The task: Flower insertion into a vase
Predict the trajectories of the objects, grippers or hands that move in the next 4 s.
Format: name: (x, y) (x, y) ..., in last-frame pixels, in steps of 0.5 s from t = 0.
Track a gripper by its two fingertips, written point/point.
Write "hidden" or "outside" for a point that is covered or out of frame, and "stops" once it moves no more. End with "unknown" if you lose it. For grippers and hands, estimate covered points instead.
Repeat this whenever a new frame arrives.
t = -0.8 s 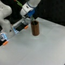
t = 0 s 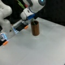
red artificial tulips: (26, 10) (27, 12) (28, 14) (30, 17) (29, 17) stops
gripper: (27, 14)/(27, 14) (29, 16)/(29, 16) (30, 19)/(30, 19) (31, 22)/(32, 21) (31, 23)/(36, 20) (32, 23)/(38, 20) (37, 29)/(42, 25) (36, 32)/(42, 28) (35, 35)/(42, 30)

